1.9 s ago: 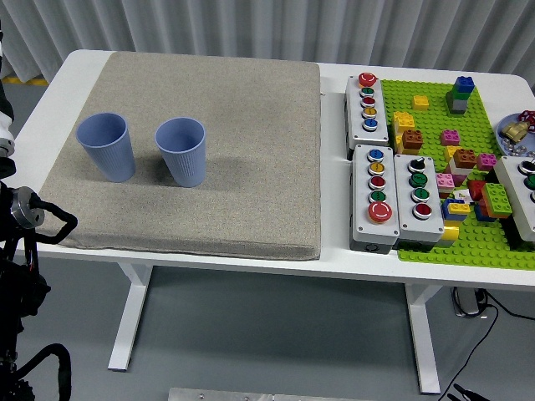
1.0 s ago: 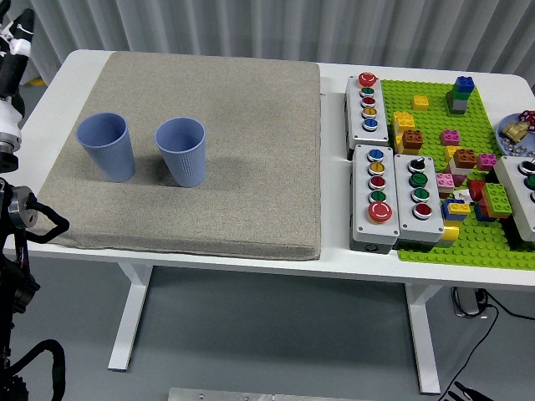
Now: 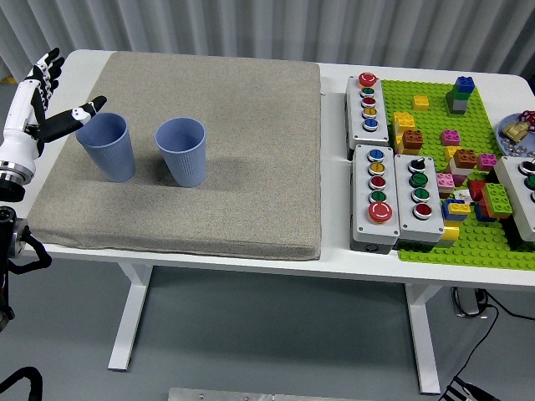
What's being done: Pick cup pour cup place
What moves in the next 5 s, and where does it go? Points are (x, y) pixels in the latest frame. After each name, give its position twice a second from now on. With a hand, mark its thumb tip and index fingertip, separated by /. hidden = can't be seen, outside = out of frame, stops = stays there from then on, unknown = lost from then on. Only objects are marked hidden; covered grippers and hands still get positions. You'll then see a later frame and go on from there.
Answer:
left robot hand: (104, 99)/(58, 50) (108, 118)/(67, 71) (111, 134)/(73, 88) (113, 144)/(78, 101) (117, 150)/(84, 109) (118, 150)/(84, 113) (122, 152)/(88, 117) (125, 151)/(90, 117) (129, 149)/(94, 114) stops

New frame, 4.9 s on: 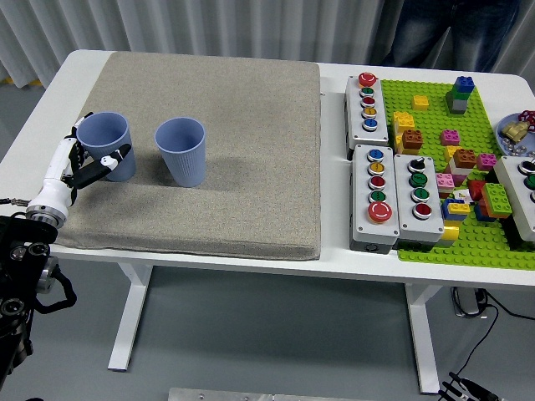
blue ribbed cup: (108, 145) (108, 145) (109, 146) (110, 148) (108, 148) (104, 146) (92, 131) (101, 113) (117, 101) (138, 101) (146, 105)
left robot hand: (129, 146)/(92, 114) (129, 144)/(92, 112) (130, 144)/(92, 111) (130, 144)/(92, 113) (129, 143)/(98, 118) (126, 141)/(96, 116) (115, 128)/(84, 99) (125, 122)/(98, 78) (141, 122)/(122, 66) (160, 131)/(153, 71) (165, 136)/(165, 77)

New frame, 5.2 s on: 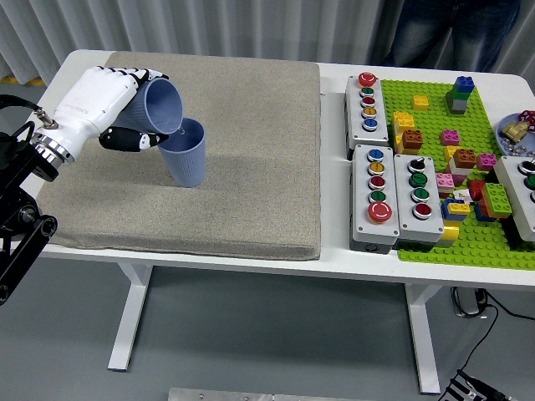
left robot hand: (166, 136)/(167, 78) (162, 135)/(164, 78) (159, 133)/(162, 76) (159, 129)/(164, 72) (159, 130)/(167, 74) (165, 139)/(174, 83) (163, 139)/(171, 84) (164, 132)/(171, 77) (164, 128)/(172, 73) (162, 128)/(171, 72) (166, 131)/(175, 75)

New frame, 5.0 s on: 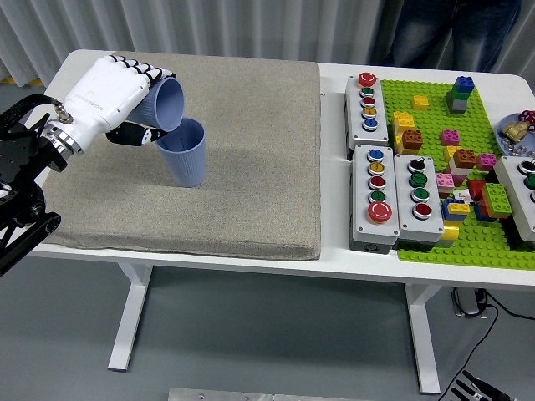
blue ribbed cup: (152, 103) (150, 99) (150, 95) (148, 85) (131, 81) (107, 103) (112, 134) (117, 145) (119, 147) stops
left robot hand: (166, 131)/(175, 75) (165, 127)/(173, 71) (165, 124)/(173, 67) (165, 113)/(167, 55) (154, 98)/(135, 47) (129, 99)/(99, 70) (131, 125)/(100, 103) (137, 137)/(108, 115) (141, 142)/(113, 116) (142, 147)/(112, 115) (142, 148)/(107, 112)
right robot hand: (472, 399)/(464, 372) (472, 399)/(463, 371) (472, 399)/(463, 371) (471, 399)/(462, 371) (469, 399)/(458, 375) (467, 399)/(455, 375) stops

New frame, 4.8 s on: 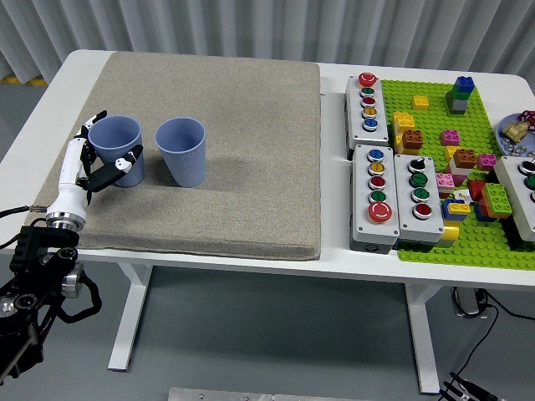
left robot hand: (140, 148)/(105, 113) (145, 149)/(110, 111) (140, 149)/(99, 110) (135, 150)/(92, 109) (113, 125)/(64, 84) (42, 75)/(25, 29) (1, 59)/(3, 4) (0, 67)/(0, 8) (0, 65)/(0, 6) stops

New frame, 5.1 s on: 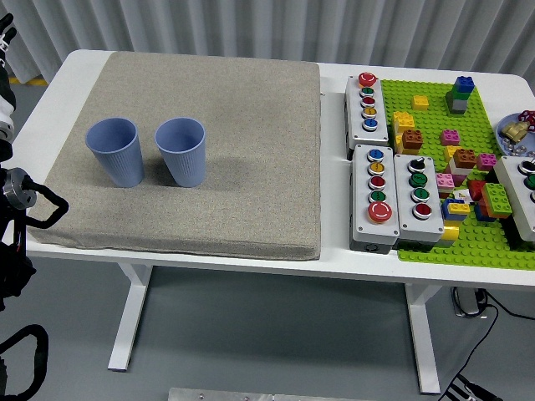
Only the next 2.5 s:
right robot hand: (469, 399)/(458, 375) (471, 399)/(459, 376) (471, 399)/(460, 375) (474, 399)/(462, 382) (480, 399)/(468, 387) (479, 399)/(466, 388)

